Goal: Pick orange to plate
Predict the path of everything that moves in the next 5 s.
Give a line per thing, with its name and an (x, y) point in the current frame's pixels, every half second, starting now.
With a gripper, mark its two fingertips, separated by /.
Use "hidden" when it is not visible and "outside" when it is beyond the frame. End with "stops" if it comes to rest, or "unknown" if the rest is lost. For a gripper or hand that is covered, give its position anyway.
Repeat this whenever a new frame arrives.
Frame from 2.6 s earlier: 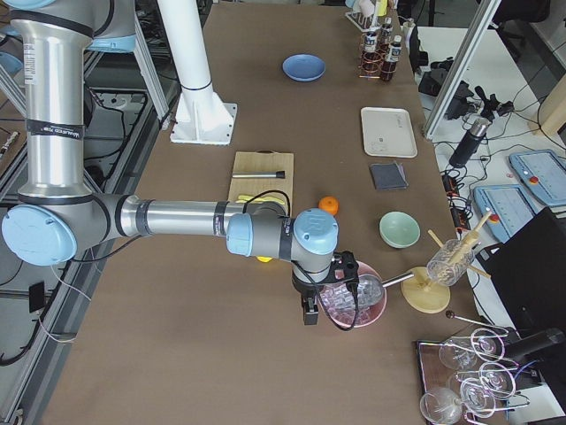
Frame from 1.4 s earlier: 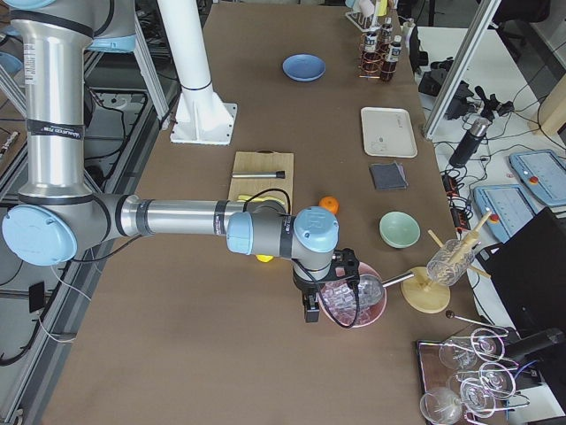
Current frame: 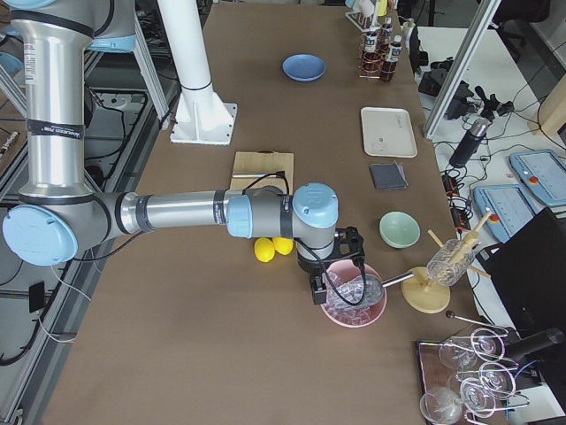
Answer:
blue plate: (303, 67) (303, 67) (303, 67) (303, 67) (303, 67) (303, 67) (307, 70) (311, 74) (312, 87) (312, 106) (311, 124)
robot's left gripper: outside outside/(325, 2) (321, 20)/(318, 25) (314, 40)/(311, 45) (309, 52)/(308, 56) (308, 56)/(306, 60) (306, 60)/(305, 61) (309, 61)/(309, 61) (316, 83)/(316, 83) (311, 106)/(311, 107) (312, 111)/(312, 112)
robot's right gripper: (311, 266)/(318, 297) (326, 224)/(330, 252) (332, 200)/(331, 224) (328, 195)/(326, 218) stops

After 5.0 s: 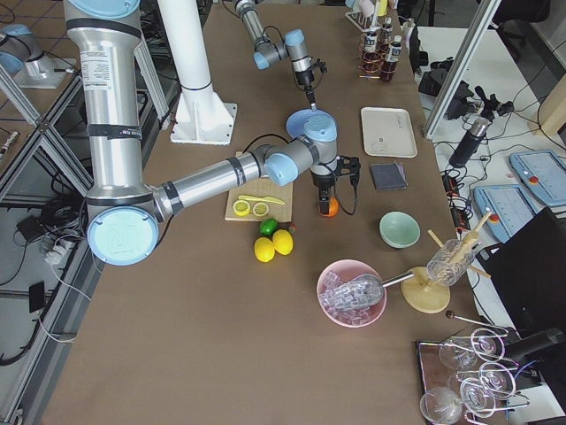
orange: (328, 206) (328, 206) (328, 206) (328, 206) (328, 206) (328, 204) (328, 201) (326, 181) (323, 139) (318, 128) (314, 125)
robot's left gripper: (313, 110)/(313, 112) (322, 68)/(323, 75) (333, 18)/(329, 25) outside/(322, 8) outside/(319, 7) stops
robot's right gripper: (327, 192)/(326, 213) (331, 186)/(331, 208) (333, 181)/(335, 201) (337, 180)/(339, 200) (334, 190)/(335, 209) (331, 199)/(334, 218) (328, 200)/(329, 217) (329, 181)/(330, 195) (324, 133)/(321, 144) (320, 120)/(316, 130) (316, 118)/(312, 129)

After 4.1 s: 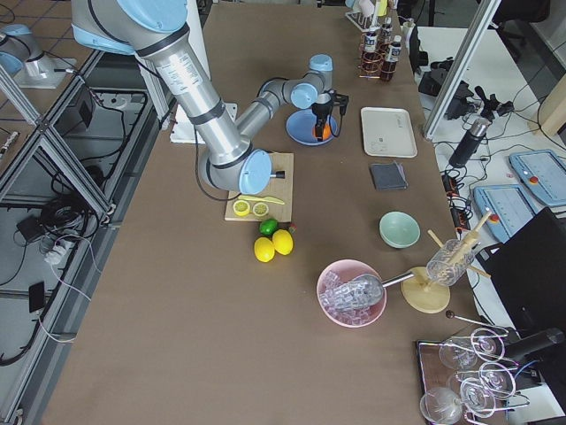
robot's left gripper: outside/(318, 7) (321, 1)/(317, 8) (320, 1)/(316, 8) (319, 1)/(316, 8) (313, 1)/(310, 8) outside outside outside outside stops
robot's right gripper: (323, 127)/(320, 138) (319, 120)/(315, 129) (317, 116)/(312, 128) (323, 100)/(318, 113) (342, 108)/(338, 123) (353, 155)/(356, 174) (335, 220)/(342, 245) (298, 271)/(301, 302) (288, 281)/(291, 313) stops

